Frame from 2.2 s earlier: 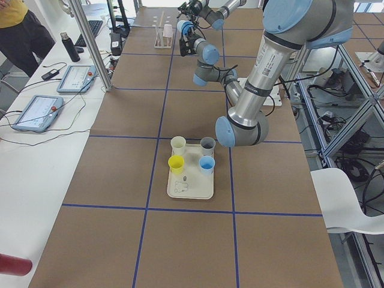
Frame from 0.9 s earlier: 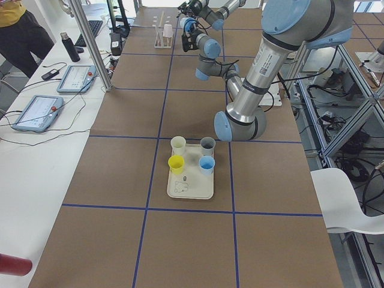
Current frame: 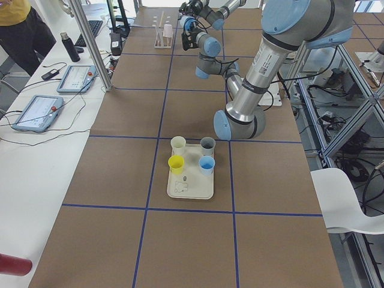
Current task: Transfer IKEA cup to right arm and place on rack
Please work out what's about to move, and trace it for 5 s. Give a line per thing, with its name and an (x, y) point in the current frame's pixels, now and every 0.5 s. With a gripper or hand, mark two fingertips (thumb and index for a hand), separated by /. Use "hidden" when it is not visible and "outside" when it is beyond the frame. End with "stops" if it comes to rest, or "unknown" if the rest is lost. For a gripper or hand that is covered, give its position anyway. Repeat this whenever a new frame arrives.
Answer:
light blue cup: (188, 23) (188, 23) (187, 23) (182, 22) (175, 19) (169, 16) (170, 15) (170, 13) (170, 14) (169, 16) (169, 18)
green-handled reacher tool: hidden hidden (5, 7) hidden hidden hidden hidden (41, 2) (46, 2) (38, 2) (29, 1)
robot's left gripper: (190, 31)/(190, 30) (190, 33)/(189, 28) (190, 38)/(189, 22) (188, 42)/(187, 26) (187, 46)/(186, 29) (184, 48)/(184, 32) stops
robot's right gripper: (179, 21)/(185, 30) (179, 21)/(185, 30) (179, 21)/(185, 30) (177, 20)/(182, 29) (170, 18)/(174, 25) (163, 11)/(166, 13) (164, 8)/(166, 5) (165, 10)/(167, 7) (165, 11)/(168, 8) (164, 13)/(166, 10) (163, 14)/(166, 11)

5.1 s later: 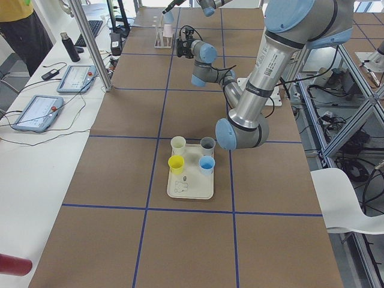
green-handled reacher tool: (27, 1) (49, 2) (46, 2) (33, 2) (11, 3) (14, 3) (19, 2) (24, 2) stops
robot's left gripper: (184, 49)/(184, 33) (184, 49)/(184, 32) (184, 48)/(185, 32) (184, 49)/(185, 32) (183, 50)/(184, 33) (173, 68)/(177, 52) (164, 102)/(173, 91) (159, 139)/(171, 128) (159, 164)/(169, 149) (165, 168)/(172, 152) (167, 176)/(173, 159)
robot's right gripper: (163, 14)/(166, 12) (164, 16)/(166, 13) (164, 17)/(167, 14) (164, 20)/(167, 17) (164, 20)/(167, 16) (164, 20)/(167, 17) (167, 23)/(169, 20) (170, 26)/(172, 24) (178, 25)/(178, 23) (181, 24)/(181, 23) (182, 24)/(181, 23)

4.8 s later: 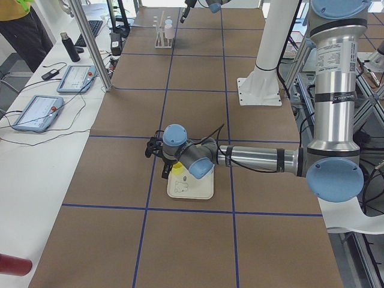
yellow cup: (176, 164) (176, 164) (176, 164) (176, 164) (176, 164) (171, 147) (164, 119) (156, 92) (162, 72) (172, 56) (178, 44)
green-handled reacher tool: (23, 2) hidden hidden hidden hidden hidden hidden hidden hidden hidden (14, 1)
robot's left gripper: (166, 174)/(172, 158) (169, 175)/(175, 158) (172, 176)/(177, 160) (172, 177)/(178, 161) (172, 176)/(175, 164) (169, 168)/(169, 167) (158, 144)/(159, 143) (152, 99)/(152, 99) (170, 68)/(170, 68) (179, 51)/(179, 51) (178, 52)/(178, 51)
robot's right gripper: (182, 24)/(181, 23) (182, 25)/(182, 23) (182, 25)/(181, 24) (182, 25)/(181, 24) (182, 25)/(181, 24) (181, 25)/(181, 24) (181, 25)/(181, 24) (181, 23)/(182, 23) (183, 22)/(185, 25) (183, 20)/(188, 26) (180, 12)/(186, 21)

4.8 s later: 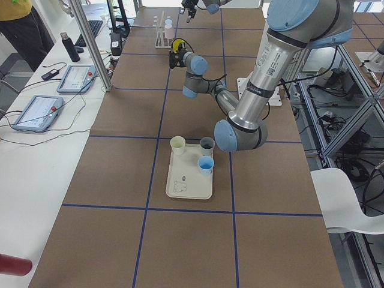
yellow cup: (178, 46) (179, 41) (179, 37) (179, 32) (180, 31) (180, 29) (180, 28) stops
green-handled reacher tool: (14, 1) (14, 1) (14, 2) (13, 3) (10, 3) (11, 2) (13, 2) (18, 5) (22, 10) (19, 11) (16, 12)
robot's left gripper: (178, 52)/(178, 52) (178, 47)/(178, 46) (178, 43)/(178, 42) (180, 38)/(180, 38) (181, 37)/(181, 37) (181, 35)/(181, 35) (182, 34)/(181, 33) stops
robot's right gripper: (182, 15)/(187, 23) (179, 10)/(185, 20) (177, 12)/(184, 23) (175, 13)/(183, 26) (175, 16)/(183, 29) stops

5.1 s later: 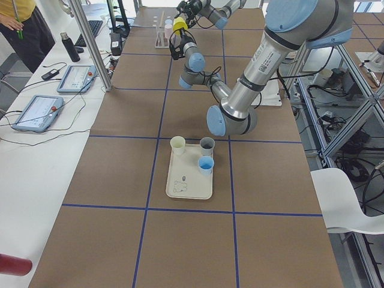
yellow cup: (180, 26) (178, 26) (175, 27) (173, 22) (169, 14) (168, 9) (168, 9) (169, 9) (168, 10) stops
green-handled reacher tool: (16, 12) (23, 40) (37, 80) (47, 95) (55, 98) (61, 100) stops
hand on the left: (22, 25)/(22, 29) (25, 34)/(23, 39) (30, 45)/(27, 51) (39, 51)/(36, 58) (50, 55)/(46, 62) (52, 58)/(49, 65) (37, 61)/(34, 67) (22, 64)/(20, 68) outside outside outside
hand on the right: outside outside (37, 7)/(40, 10) (36, 9)/(39, 12) (36, 11)/(39, 14) (37, 15)/(40, 18) (41, 22)/(44, 26) (45, 30)/(49, 34) (46, 33)/(50, 35) stops
robot's left gripper: (181, 31)/(181, 31) (182, 36)/(179, 27) (173, 47)/(171, 32) (163, 56)/(163, 40) (161, 58)/(162, 43) (161, 59)/(162, 44) (161, 61)/(161, 45) stops
robot's right gripper: (176, 20)/(182, 30) (176, 20)/(181, 30) (173, 19)/(177, 28) (166, 20)/(169, 25) (164, 12)/(166, 10) (167, 6)/(168, 3) (168, 6)/(169, 3) (167, 8)/(168, 5) (167, 9)/(168, 6) stops

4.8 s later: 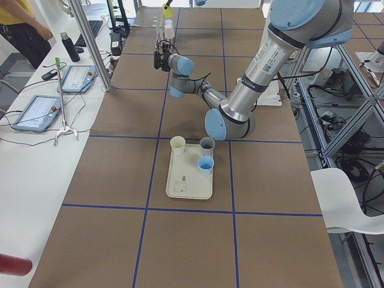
yellow cup: (168, 11) (168, 15) (168, 18) stops
hand on the right: (47, 38)/(51, 38) (49, 27)/(53, 28) (51, 16)/(55, 18) outside outside outside outside outside outside outside outside
robot's left gripper: (161, 63)/(161, 47) (161, 63)/(162, 47) (161, 63)/(162, 47) (159, 65)/(161, 50) (142, 94)/(150, 81) (127, 133)/(140, 122) (150, 164)/(161, 151) (180, 180)/(189, 165) (192, 180)/(200, 164) (199, 176)/(206, 160) (205, 175)/(209, 167)
robot's right gripper: (166, 10)/(167, 7) (166, 12)/(167, 9) (167, 14)/(168, 11) (167, 15)/(168, 10) (167, 12)/(169, 9) (174, 14)/(175, 12) (177, 15)/(178, 13) (179, 16)/(180, 14) (181, 16)/(182, 14) stops

